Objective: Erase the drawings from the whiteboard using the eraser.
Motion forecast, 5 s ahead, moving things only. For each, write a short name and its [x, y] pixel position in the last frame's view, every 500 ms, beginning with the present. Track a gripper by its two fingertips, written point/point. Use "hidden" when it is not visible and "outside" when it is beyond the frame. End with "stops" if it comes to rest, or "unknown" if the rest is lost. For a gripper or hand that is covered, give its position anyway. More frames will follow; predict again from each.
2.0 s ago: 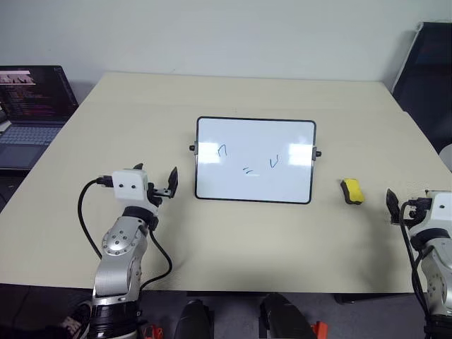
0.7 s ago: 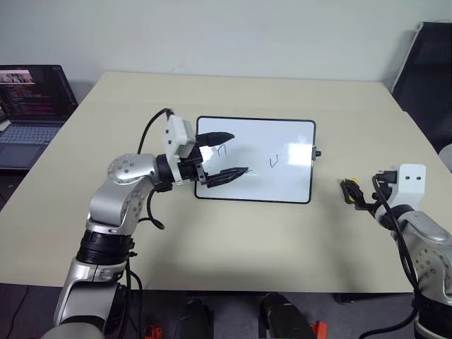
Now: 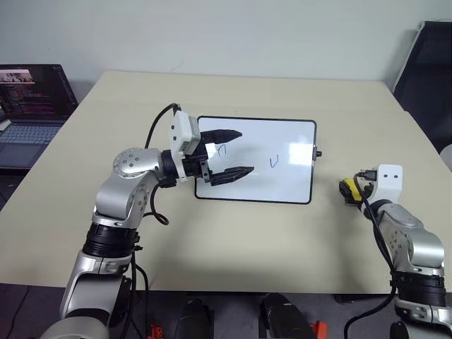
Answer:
yellow and black eraser: [352, 191] [352, 191] [350, 193] [349, 192] [349, 192] [341, 187] [303, 172] [280, 156] [280, 162] [288, 158] [285, 166]
left gripper: [242, 134]/[254, 168] [236, 136]/[249, 169] [227, 145]/[241, 175] [248, 154]/[255, 191] [250, 163]/[255, 200] [223, 171]/[234, 201] [215, 166]/[230, 195] [216, 161]/[230, 191] [220, 160]/[234, 190] [221, 160]/[236, 189] [216, 163]/[231, 191]
right gripper: [340, 182]/[371, 180] [343, 182]/[363, 180] [338, 184]/[359, 182] [334, 185]/[361, 181] [337, 184]/[358, 181] [328, 181]/[348, 177] [289, 169]/[306, 162] [270, 158]/[283, 147] [271, 164]/[284, 153] [279, 161]/[292, 150] [277, 169]/[289, 158]

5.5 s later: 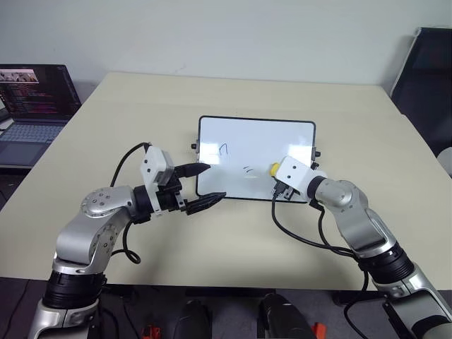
yellow and black eraser: [282, 174] [283, 180] [285, 188] [277, 188] [264, 180] [255, 174] [260, 177] [256, 172] [265, 173] [272, 178] [280, 186]
left gripper: [210, 167]/[227, 194] [193, 166]/[211, 191] [176, 166]/[197, 187] [177, 166]/[199, 187] [180, 168]/[201, 192] [185, 173]/[203, 199] [183, 178]/[200, 204] [185, 175]/[203, 201] [184, 173]/[202, 198] [181, 171]/[200, 195] [173, 162]/[196, 183]
right gripper: [274, 177]/[285, 165] [271, 180]/[284, 170] [266, 184]/[282, 176] [258, 185]/[274, 175] [249, 180]/[261, 168] [246, 179]/[256, 165] [252, 182]/[261, 167] [248, 177]/[257, 163] [256, 176]/[266, 163] [261, 179]/[272, 167] [261, 183]/[277, 174]

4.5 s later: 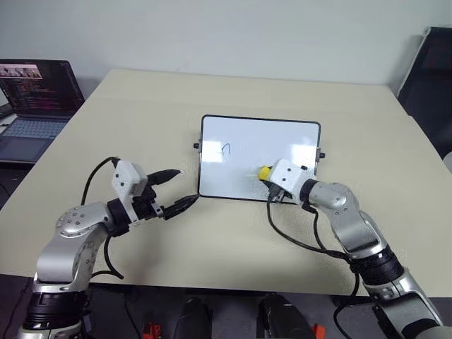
yellow and black eraser: [272, 178] [280, 186] [275, 183] [245, 156] [231, 153] [230, 146] [234, 148] [236, 160] [237, 162] [283, 159] [327, 171]
left gripper: [181, 171]/[200, 195] [173, 162]/[196, 183] [173, 160]/[196, 179] [166, 162]/[190, 182] [170, 163]/[193, 184] [172, 165]/[194, 185] [176, 165]/[197, 186] [178, 163]/[199, 184] [179, 161]/[201, 183] [204, 156]/[220, 184] [237, 158]/[247, 192]
right gripper: [261, 179]/[272, 167] [261, 183]/[277, 174] [257, 181]/[273, 171] [231, 157]/[244, 145] [222, 158]/[232, 144] [222, 150]/[232, 137] [227, 153]/[235, 139] [229, 167]/[235, 151] [230, 169]/[235, 153] [271, 160]/[284, 150] [313, 166]/[331, 161]

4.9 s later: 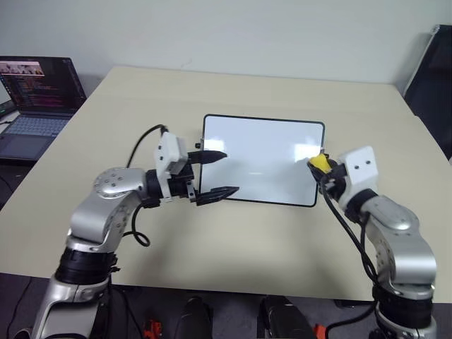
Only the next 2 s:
yellow and black eraser: [322, 167] [345, 184] [354, 193] stops
left gripper: [227, 155]/[239, 188] [277, 170]/[278, 206] [297, 176]/[294, 214] [224, 167]/[240, 189] [161, 175]/[190, 182]
right gripper: [308, 163]/[326, 157] [333, 177]/[352, 174] [338, 186]/[367, 182] [331, 188]/[365, 183] [338, 208]/[373, 207]

